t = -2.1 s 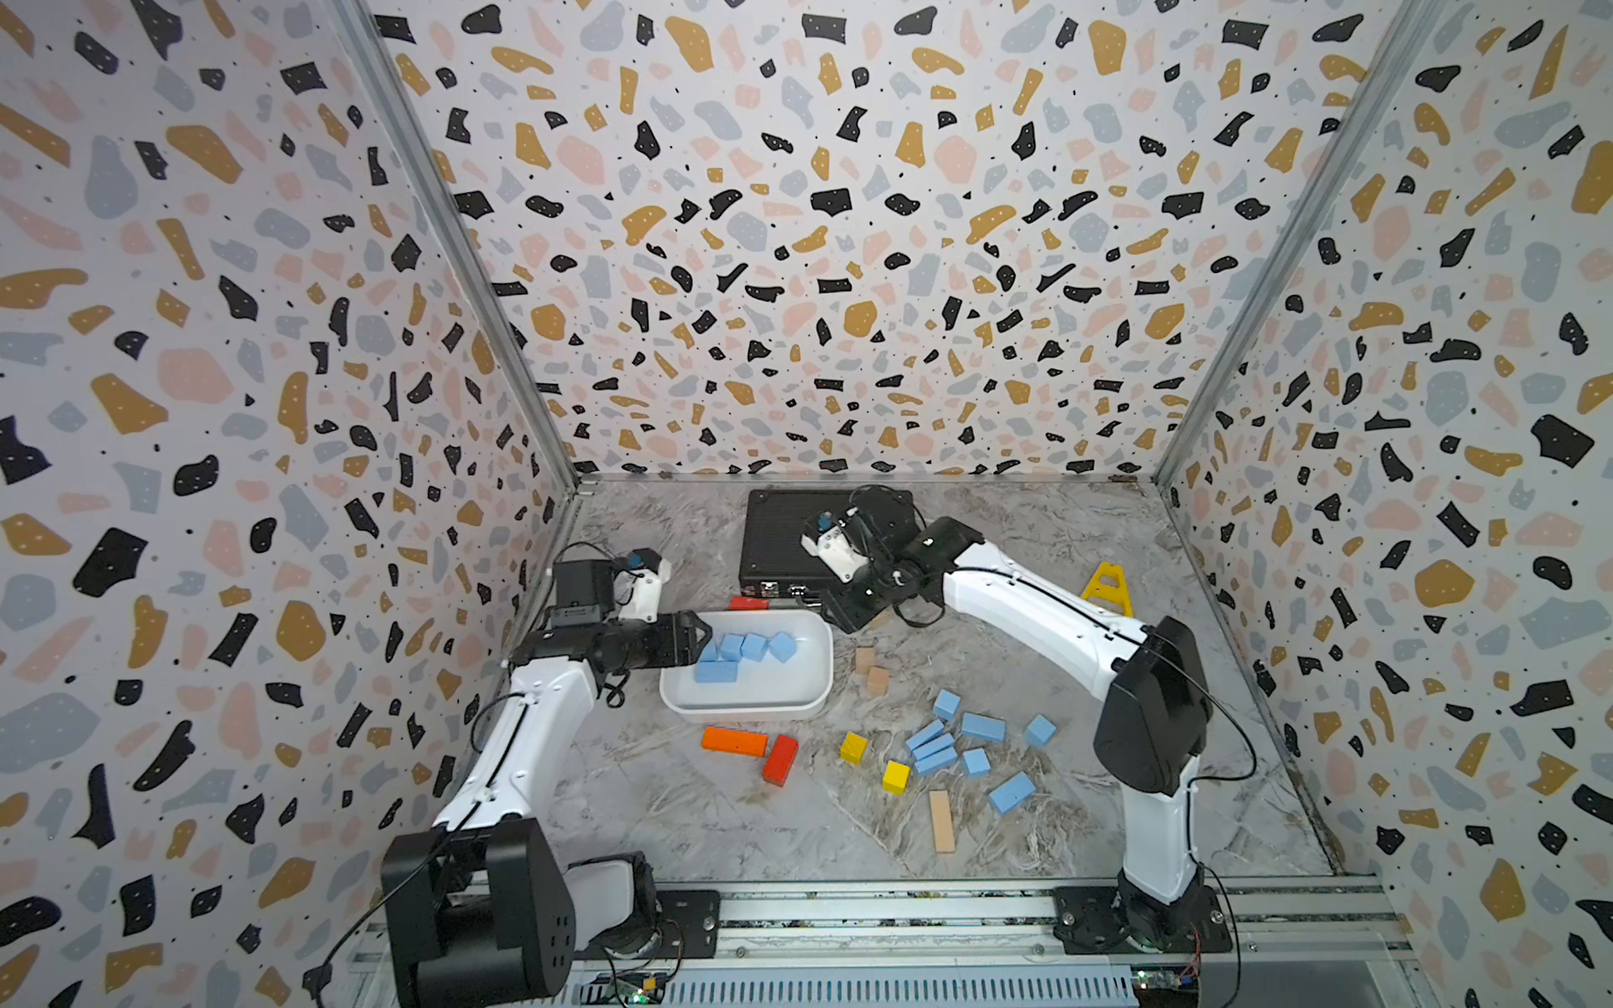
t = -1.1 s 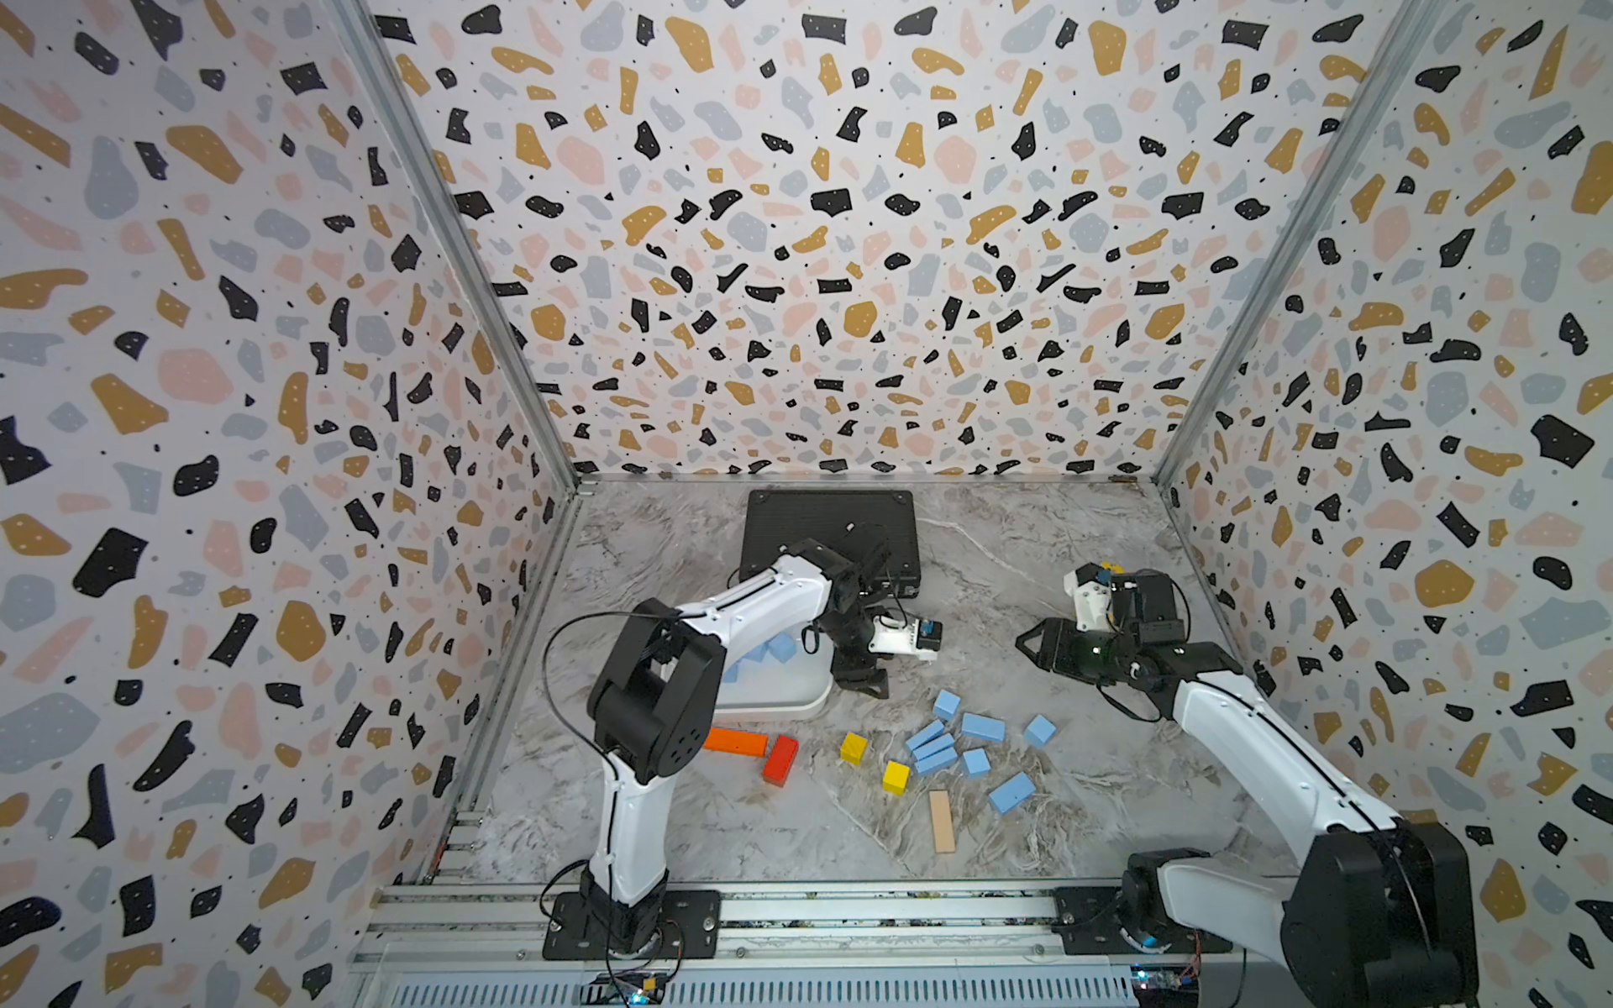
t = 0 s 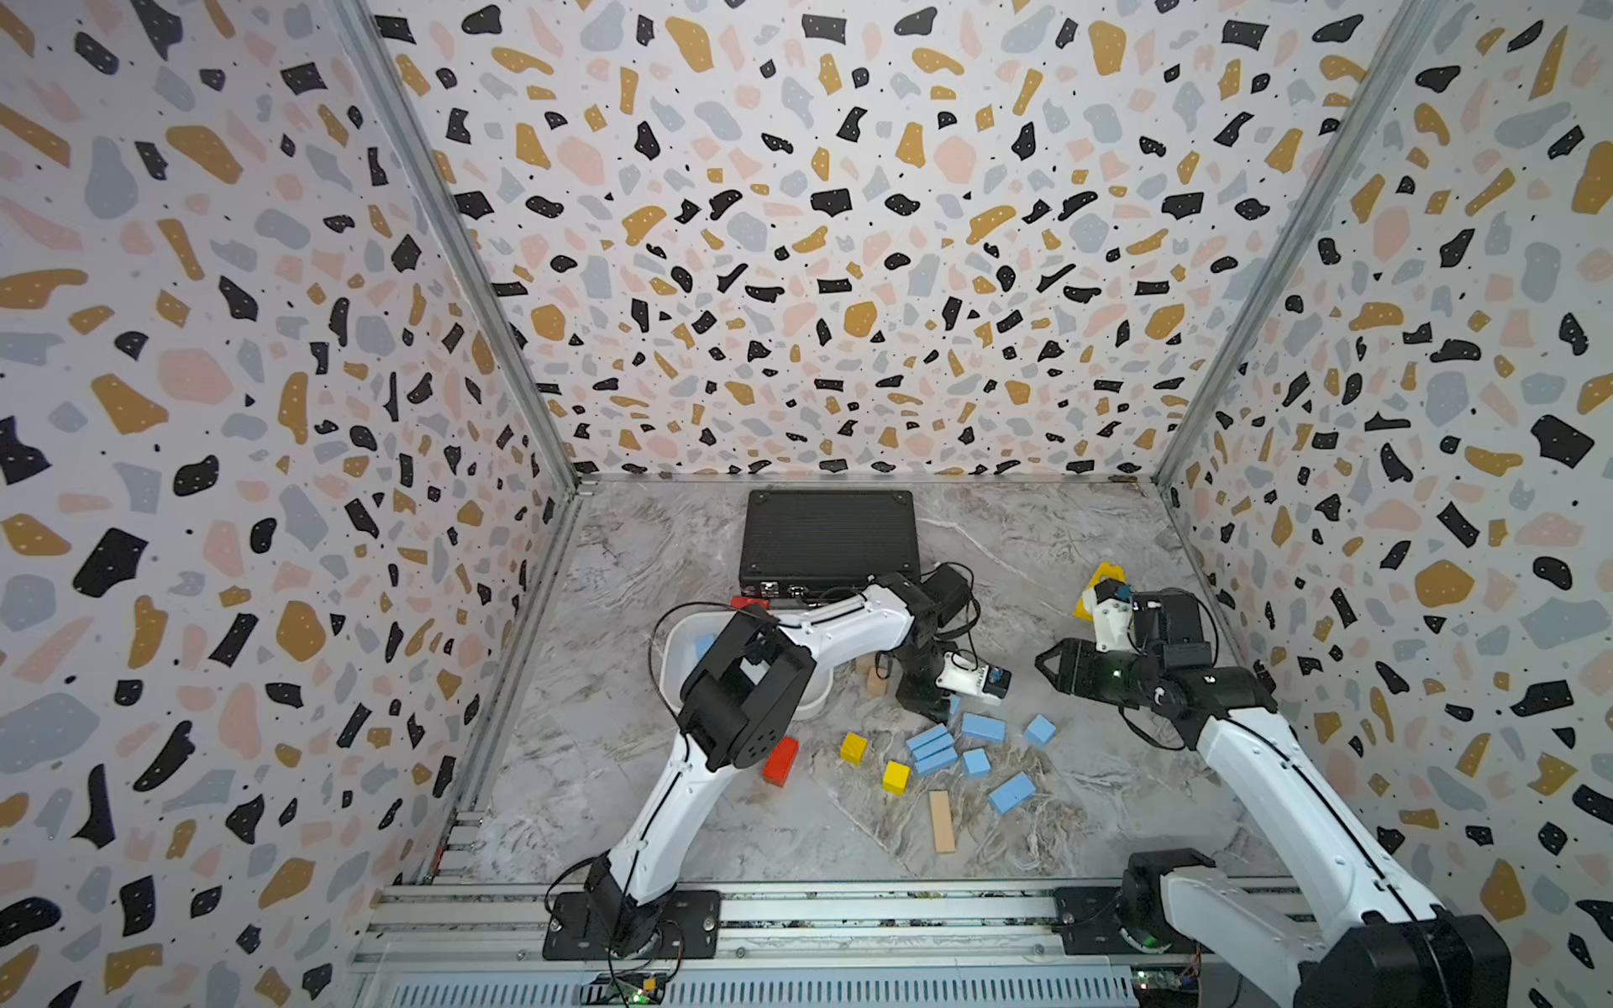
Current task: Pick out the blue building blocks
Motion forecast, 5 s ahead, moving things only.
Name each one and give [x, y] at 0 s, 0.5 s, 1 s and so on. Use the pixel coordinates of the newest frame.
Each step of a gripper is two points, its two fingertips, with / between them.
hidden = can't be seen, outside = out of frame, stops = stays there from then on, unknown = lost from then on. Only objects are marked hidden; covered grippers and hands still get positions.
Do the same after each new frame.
blue cube: [945, 706] [941, 697] [935, 683] hidden hidden hidden [804, 655] hidden hidden [804, 655] hidden
left gripper: [943, 721]/[948, 703] [940, 711]/[945, 693] [888, 677]/[892, 661] [815, 653]/[817, 637] [811, 660]/[813, 644] [807, 667]/[809, 650] [806, 654]/[809, 638] [817, 655]/[819, 640] [857, 685]/[860, 670] [906, 729]/[912, 714] [907, 744]/[911, 729]
right gripper: [1033, 660]/[1043, 673] [1035, 659]/[1042, 672] [1005, 651]/[1013, 663] [960, 640]/[968, 653] [954, 640]/[962, 653] [948, 640]/[956, 653] [946, 640]/[953, 653] [964, 640]/[972, 653] [998, 650]/[1006, 662] [1022, 666]/[1030, 679] [1020, 668]/[1028, 680]

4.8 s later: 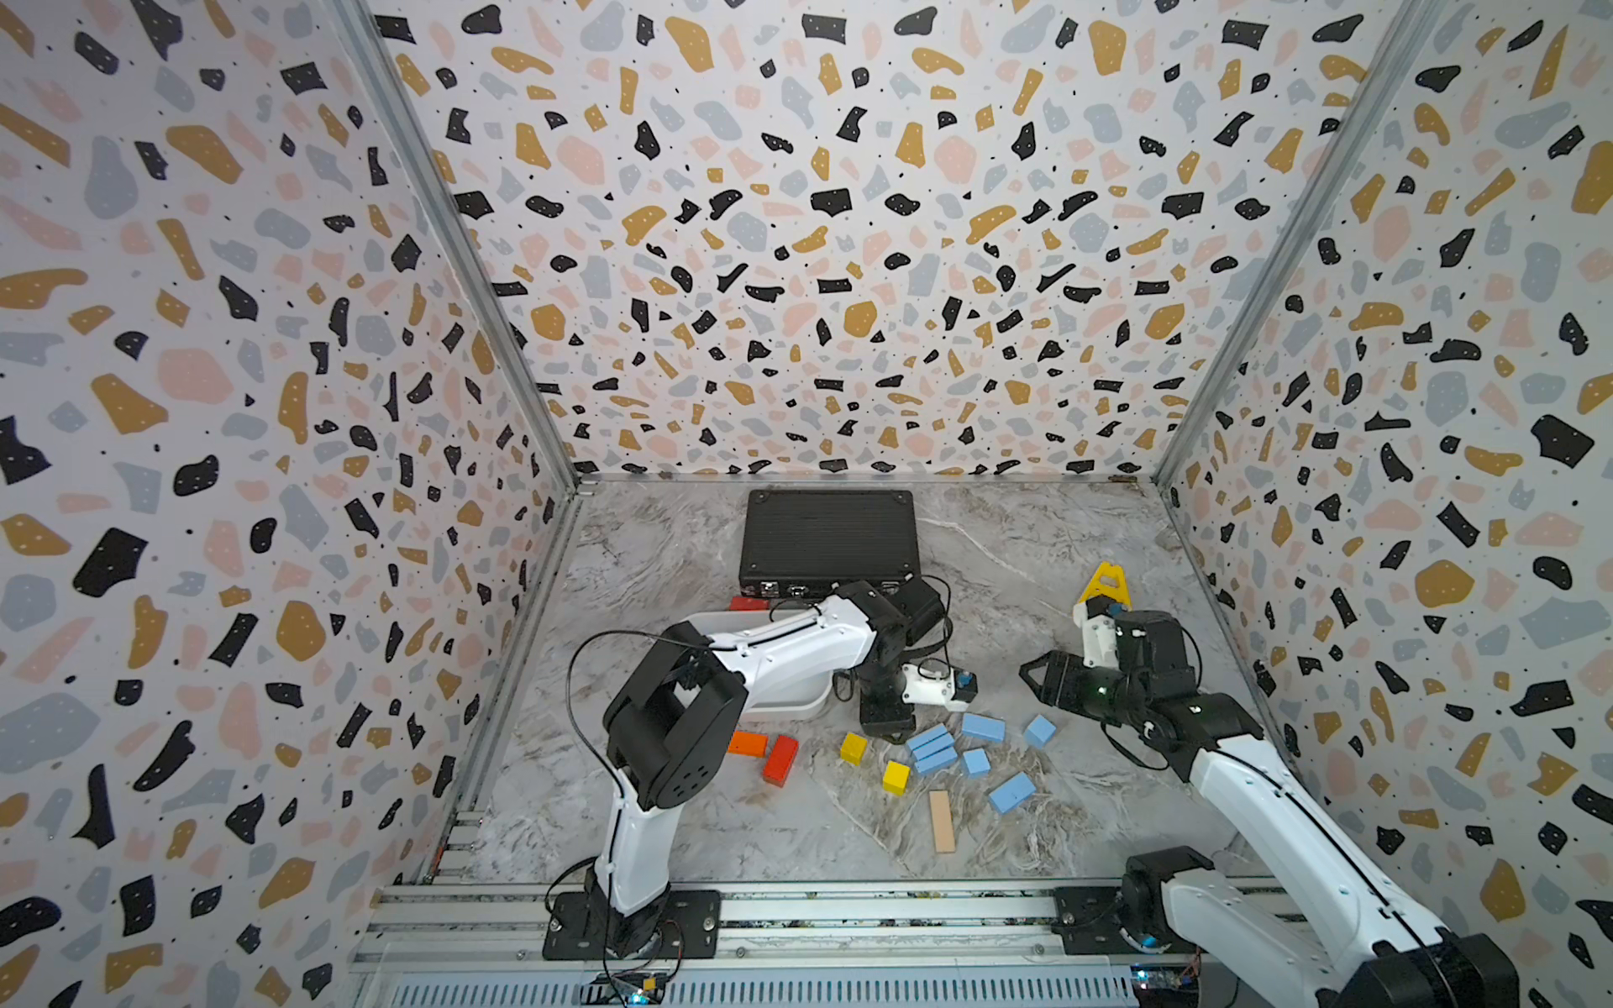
left gripper: [905, 741]/[910, 726] [912, 751]/[912, 736] [926, 743]/[923, 728] [935, 738]/[933, 725] [936, 731]/[933, 718] [871, 689]/[869, 676] [809, 658]/[807, 646] [764, 673]/[761, 661] [764, 684]/[762, 671] [768, 701]/[766, 688] [767, 707]/[764, 693]
right gripper: [1021, 668]/[1028, 680] [1018, 668]/[1028, 680] [1021, 668]/[1028, 681] [1021, 670]/[1031, 683] [1020, 670]/[1030, 683] [1005, 665]/[1015, 677] [991, 659]/[1001, 672] stops

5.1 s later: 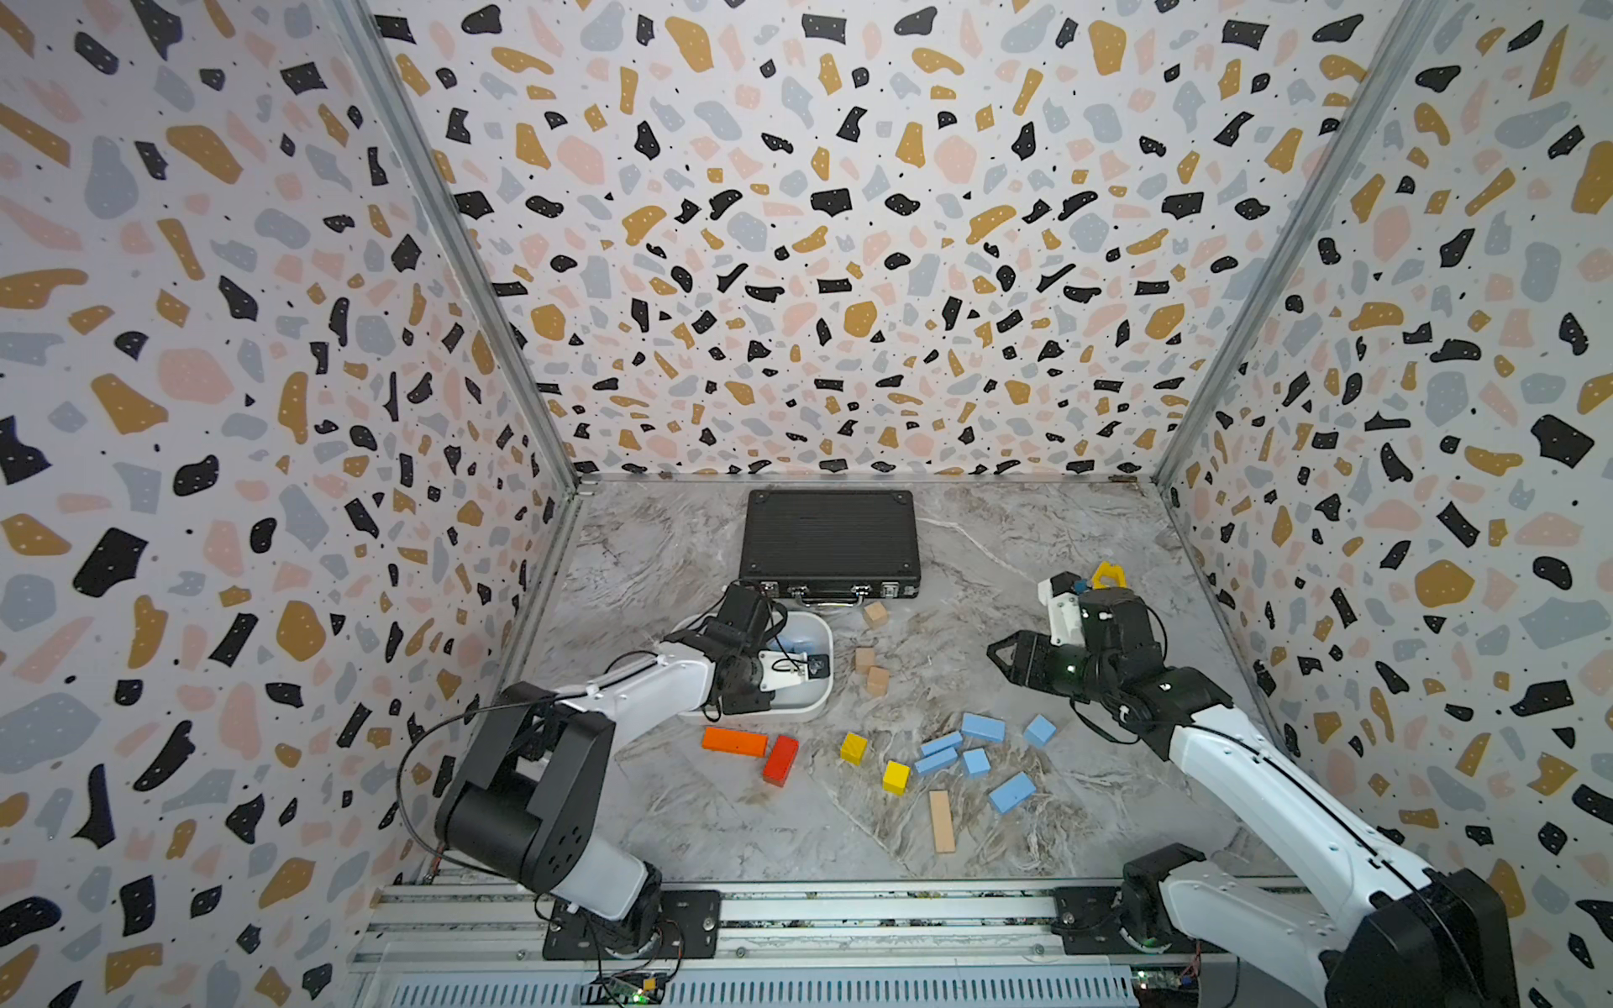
left gripper: [766, 708]/[764, 693] [771, 696]/[766, 680] [789, 672]/[788, 657] [781, 663]/[781, 648] [769, 658]/[769, 645] [769, 656]/[769, 643] [751, 650]/[751, 637] [721, 641]/[721, 628] [692, 632]/[692, 619] stops
right gripper: [988, 648]/[996, 660] [985, 653]/[993, 665] [999, 690]/[1015, 701] [1022, 713]/[1045, 718] [1023, 721]/[1053, 723] [1021, 728]/[1053, 729] [972, 716]/[1002, 716] [890, 691]/[917, 692] [808, 665]/[831, 668] [799, 680]/[819, 675] [804, 685]/[824, 675]

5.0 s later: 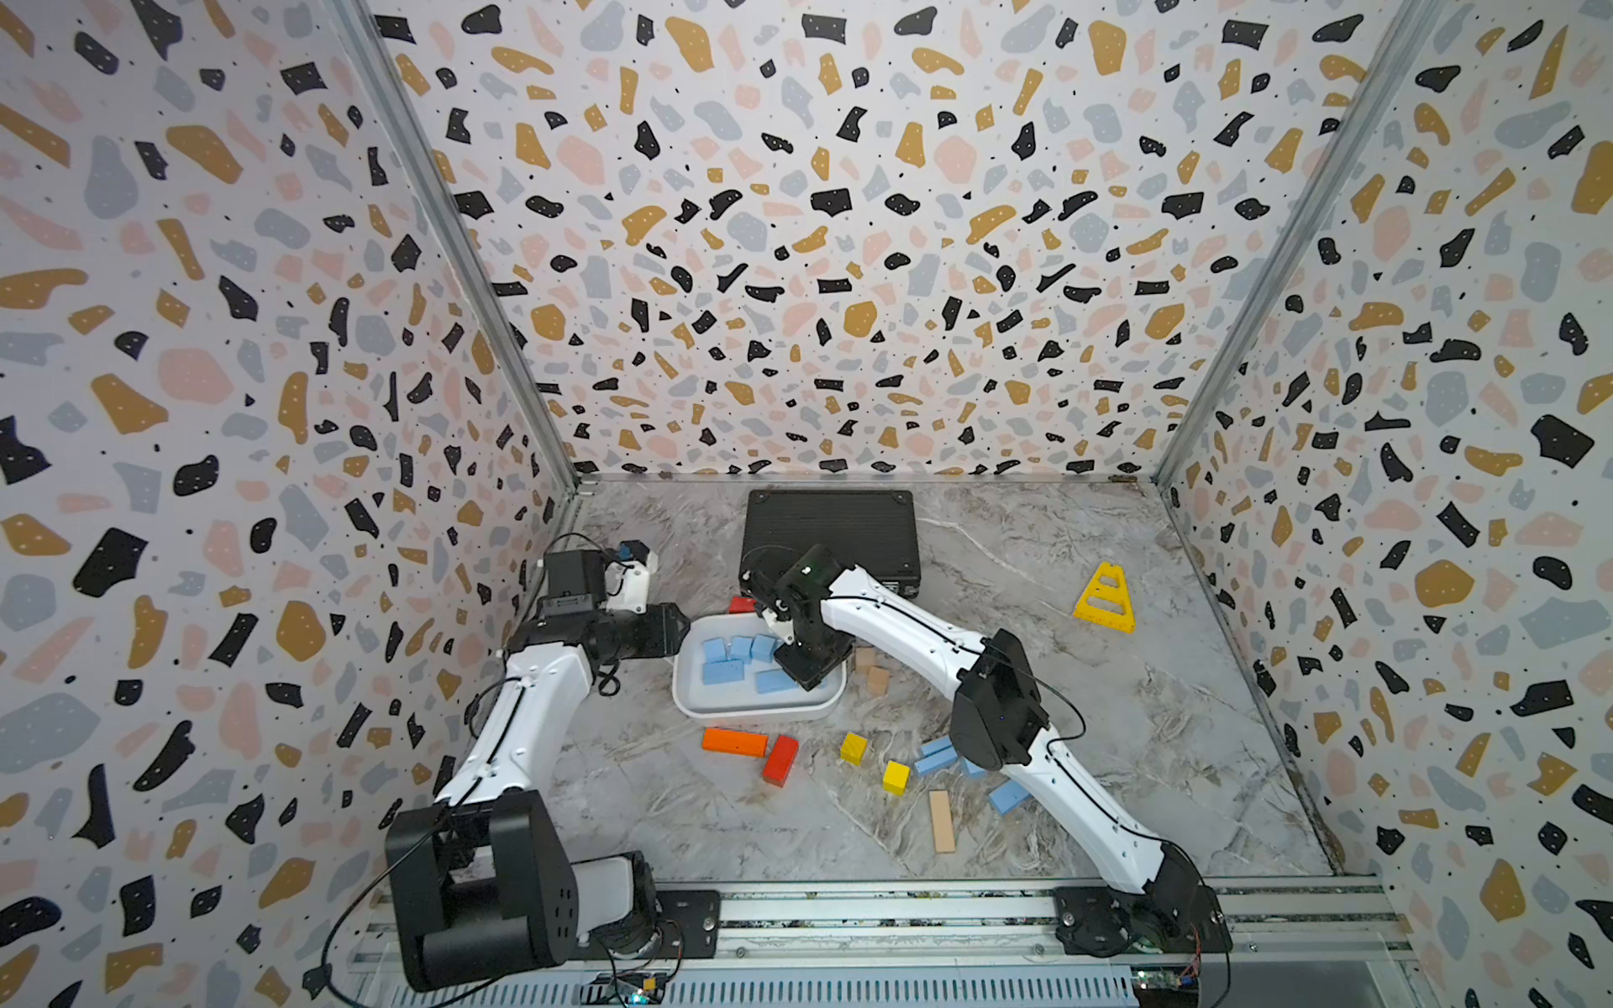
long blue block: [935, 761] [935, 761] [935, 761] [935, 761] [935, 761] [935, 761] [935, 761] hidden hidden hidden [854, 680]
left gripper: [691, 630]/[691, 617] [693, 630]/[693, 617] [707, 632]/[705, 621] [763, 651]/[762, 639] [847, 688]/[852, 675] [910, 771]/[917, 753] [932, 776]/[930, 759] [942, 778]/[938, 763] [949, 776]/[941, 761] [952, 769]/[945, 754] [861, 698]/[856, 683]
right gripper: [804, 685]/[824, 675] [804, 673]/[827, 663] [832, 647]/[853, 651] [904, 670]/[920, 679] [985, 693]/[996, 706] [1003, 708]/[1013, 723] [1011, 711]/[1021, 726] [1013, 713]/[1023, 728] [1014, 715]/[1024, 730] [1016, 720]/[1026, 733] [987, 688]/[998, 703]

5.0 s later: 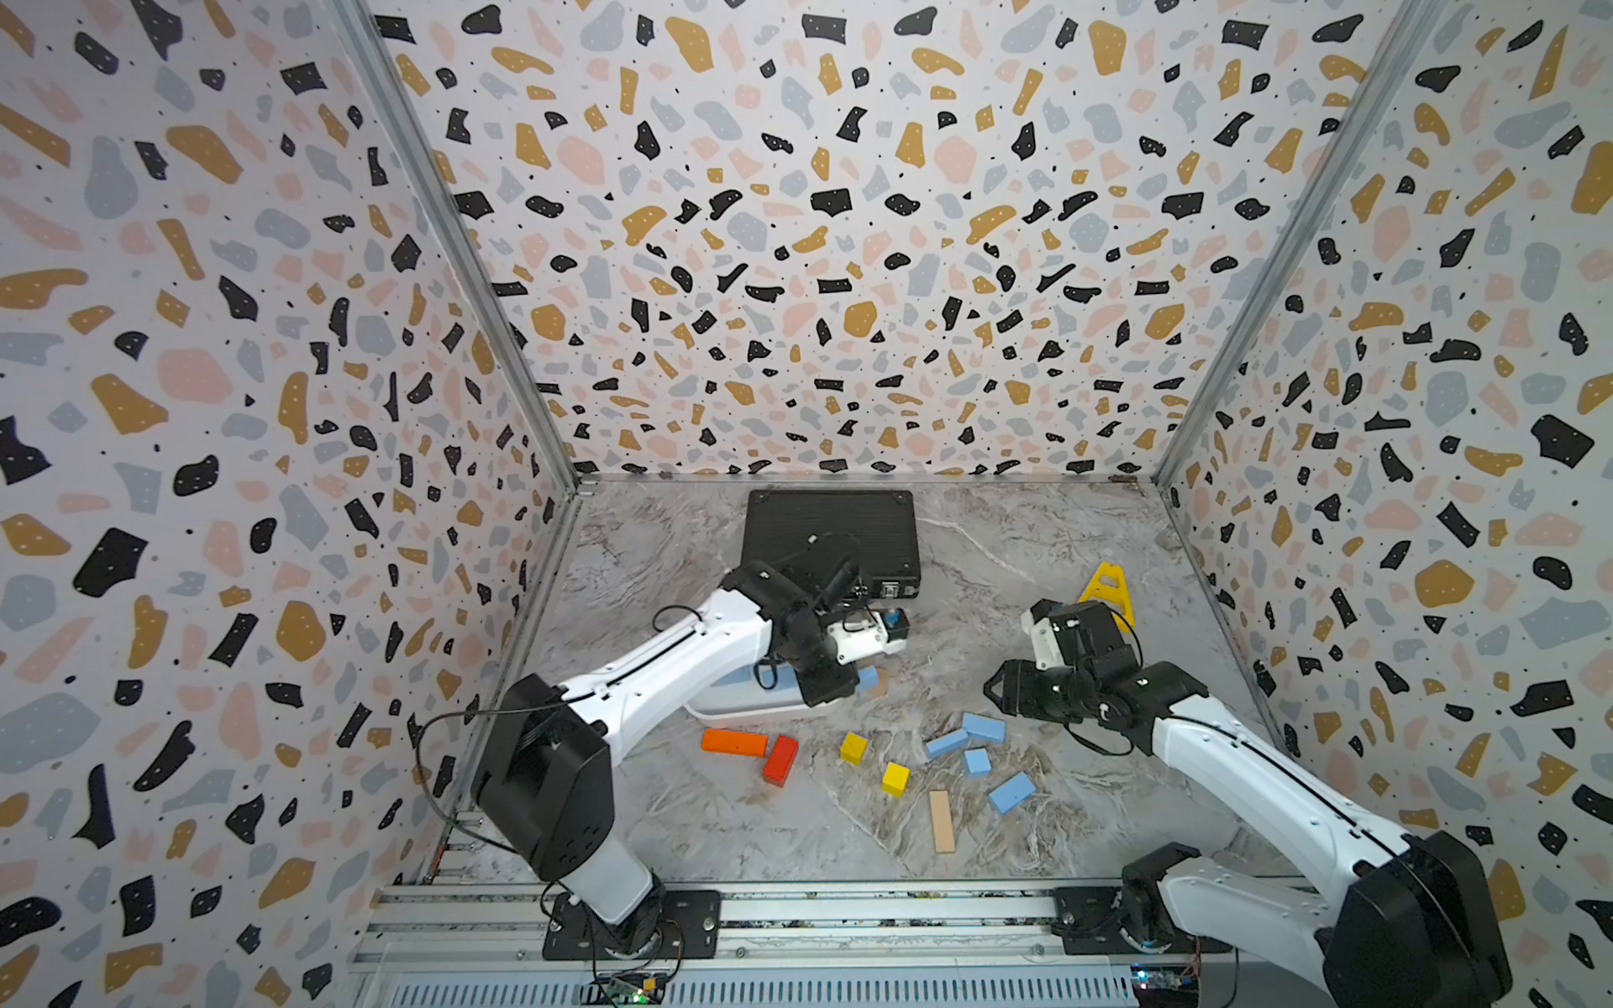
long blue block: [854, 680] hidden hidden hidden [733, 663] [733, 663] [733, 663] [733, 663] [733, 663] hidden hidden
left gripper: [854, 693]/[849, 678] [756, 690]/[754, 678] [761, 699]/[758, 687] [745, 682]/[742, 670] [727, 670]/[724, 657] [723, 670]/[721, 655] [724, 670]/[721, 655] [734, 663]/[732, 646] [764, 639]/[764, 624] [871, 686]/[874, 670] [934, 731]/[948, 710]
right gripper: [985, 685]/[996, 701] [963, 675]/[973, 690] [961, 673]/[971, 688] [960, 673]/[970, 688] [960, 673]/[970, 688] [960, 673]/[970, 688] [960, 673]/[970, 688] [965, 673]/[975, 688] [986, 675]/[999, 688] [1042, 663]/[1052, 676] [1052, 674]/[1062, 689]

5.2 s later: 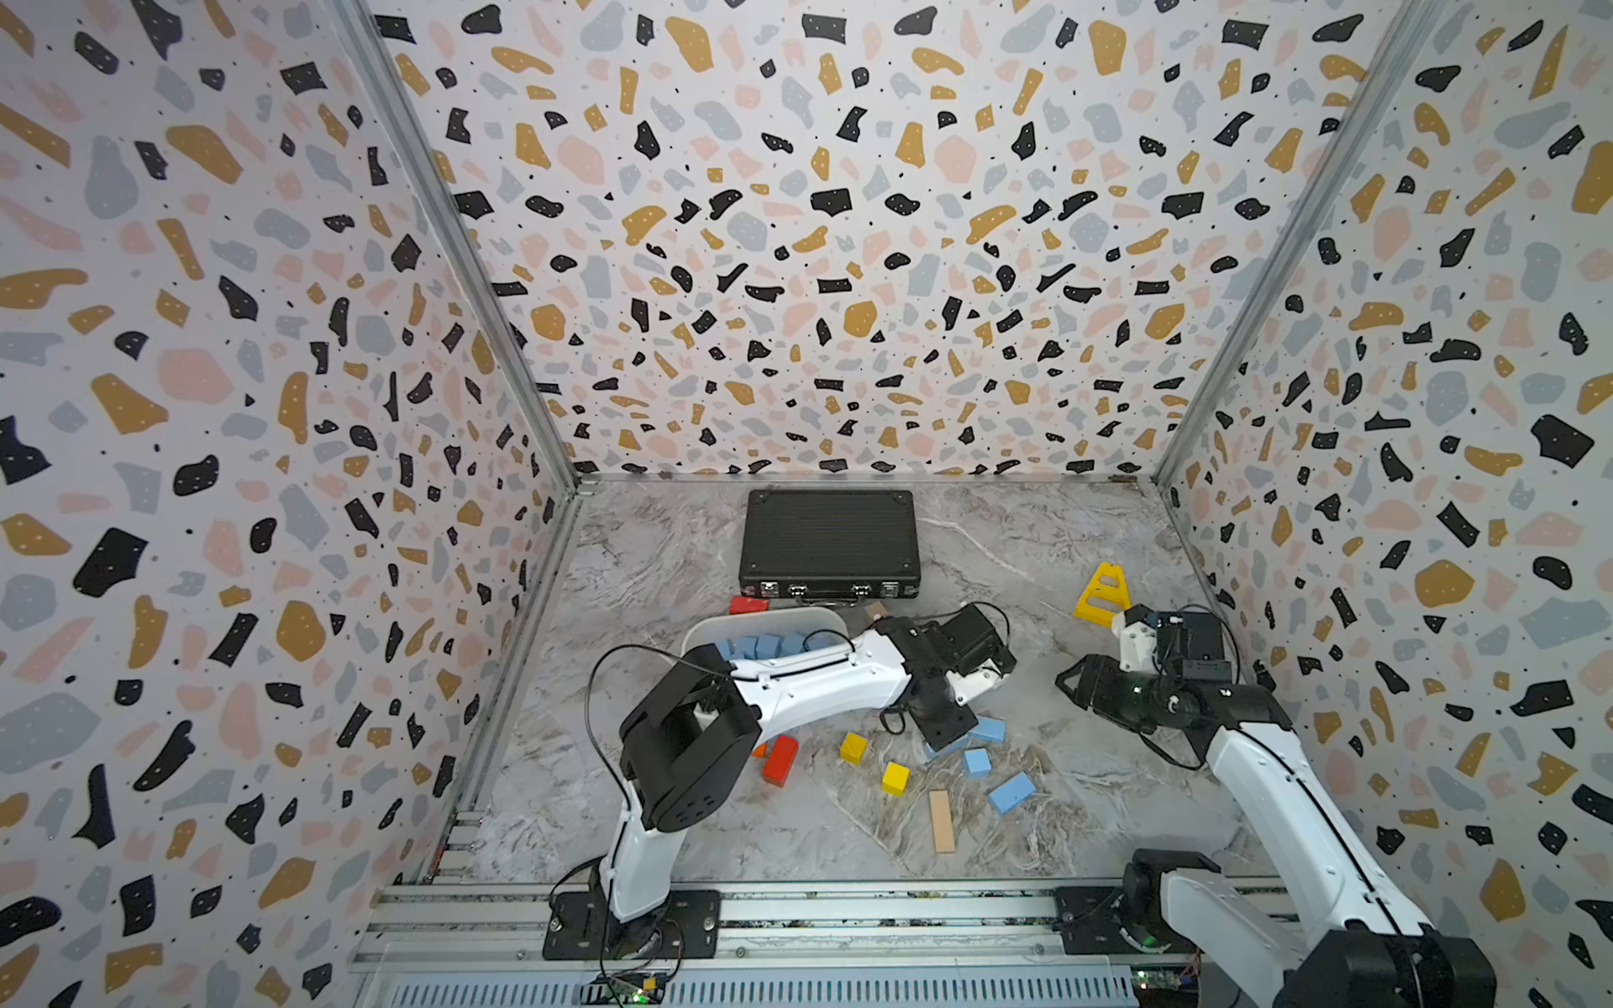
long blue block: [945, 743] [945, 743] hidden hidden hidden hidden hidden hidden hidden hidden [779, 660]
left gripper: [955, 746]/[973, 723] [961, 754]/[982, 735] [962, 758]/[981, 740] [951, 737]/[969, 719] [889, 697]/[907, 679] [797, 664]/[813, 649] [779, 670]/[792, 657] [781, 668]/[794, 655] [781, 668]/[796, 653] [784, 660]/[799, 644] [789, 648]/[804, 630]
right gripper: [1056, 678]/[1066, 693] [1056, 686]/[1066, 698] [1056, 688]/[1066, 700] [1052, 681]/[1062, 695] [1023, 672]/[1033, 686] [979, 666]/[989, 678] [972, 663]/[983, 675] [978, 663]/[988, 675] [978, 663]/[988, 675] [980, 673]/[990, 688] [983, 688]/[993, 703]

